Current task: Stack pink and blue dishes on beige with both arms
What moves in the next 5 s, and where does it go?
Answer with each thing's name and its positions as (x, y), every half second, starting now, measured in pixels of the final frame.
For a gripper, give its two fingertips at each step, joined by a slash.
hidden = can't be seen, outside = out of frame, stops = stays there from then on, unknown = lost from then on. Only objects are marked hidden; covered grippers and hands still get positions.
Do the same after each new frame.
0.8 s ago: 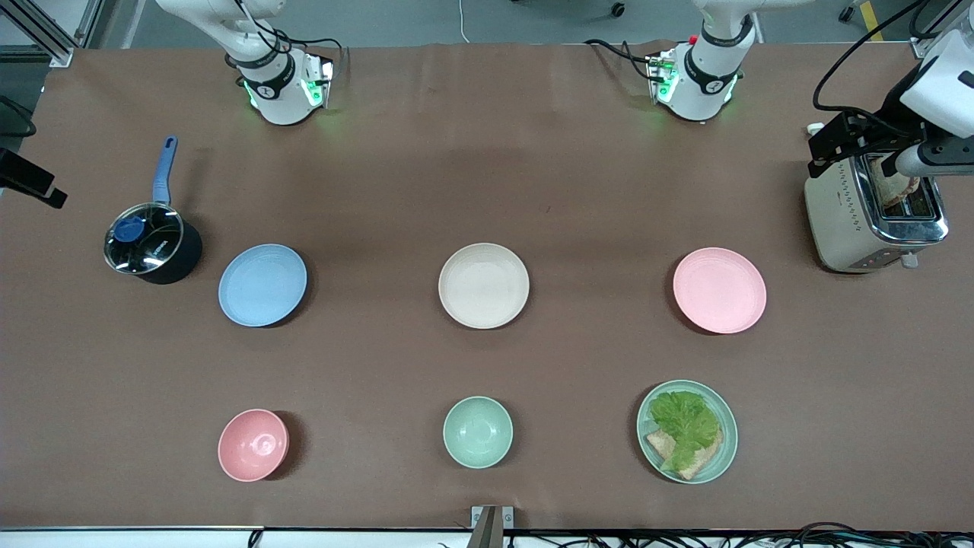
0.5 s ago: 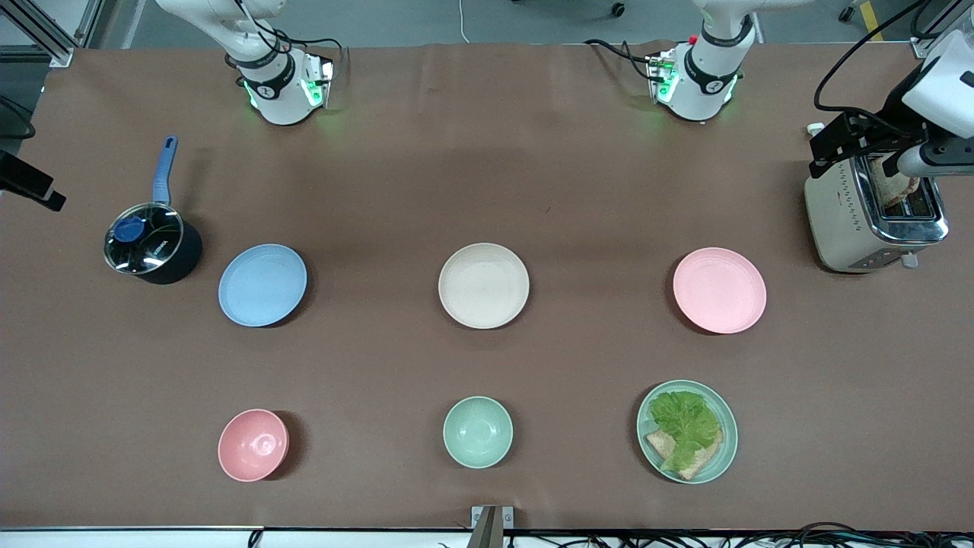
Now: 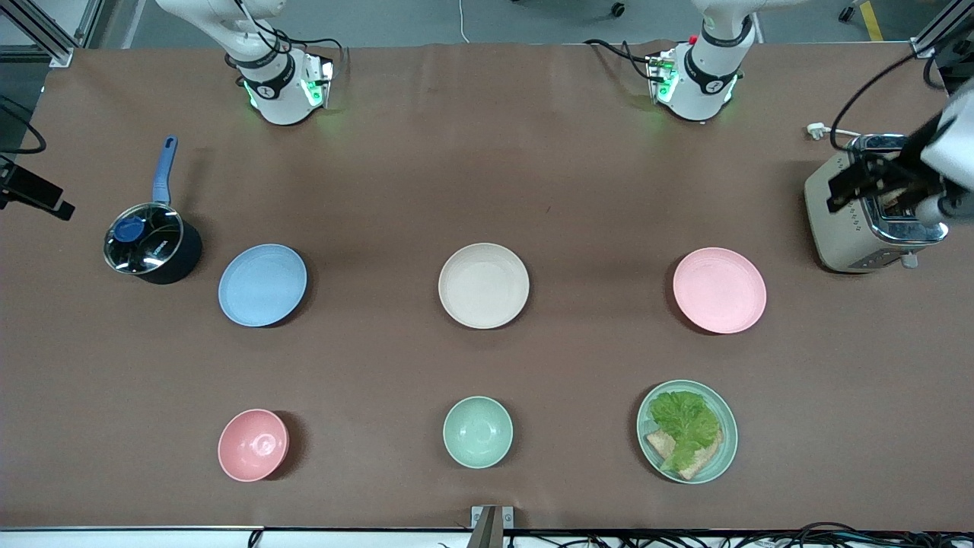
blue plate: (262, 285) (262, 285) (262, 285) (262, 285) (262, 285) (264, 287) (244, 291) (229, 296) (302, 308) (360, 304) (399, 294)
pink plate: (720, 289) (720, 289) (720, 289) (720, 289) (720, 289) (714, 291) (655, 291) (593, 289) (524, 279) (495, 279) (486, 281)
robot's left gripper: (832, 209)/(896, 206) (806, 287)/(857, 290) (773, 312)/(814, 322) (756, 313)/(785, 322) (752, 310)/(774, 317) (755, 311)/(759, 312) (743, 313)/(745, 314) (636, 291)/(638, 291) (560, 274)/(562, 274) (529, 275)/(531, 275) (525, 282)/(537, 282)
robot's right gripper: (10, 204)/(70, 214) (88, 261)/(138, 263) (158, 298)/(196, 290) (190, 312)/(221, 299) (216, 303)/(235, 295) (231, 296)/(234, 295) (190, 296)/(191, 296) (187, 300)/(189, 299) (263, 313)/(265, 313) (321, 300)/(324, 300) (355, 290)/(357, 290)

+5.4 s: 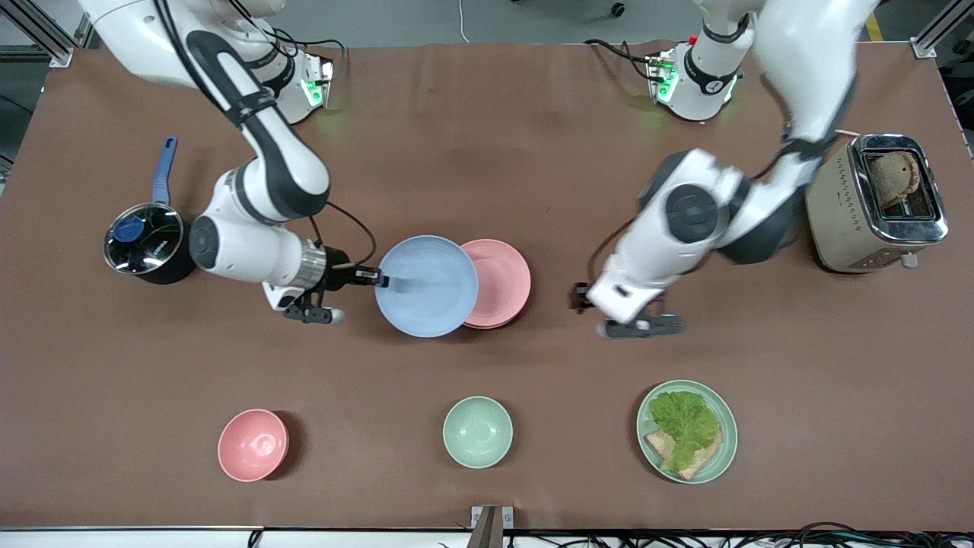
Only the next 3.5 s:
blue plate: (426, 286) (468, 285) stops
robot's left gripper: (580, 308)/(620, 306) (737, 298)/(797, 294) (798, 220)/(868, 218) (822, 176)/(892, 176) (829, 152)/(899, 152) (819, 155)/(887, 155) (803, 166)/(869, 167) (801, 165)/(867, 167)
robot's right gripper: (384, 281)/(386, 282) (426, 279)/(428, 279) (432, 273)/(435, 273) (431, 276)/(436, 277) (410, 283)/(438, 285) (265, 293)/(304, 298) (88, 274)/(140, 288) outside/(34, 207)

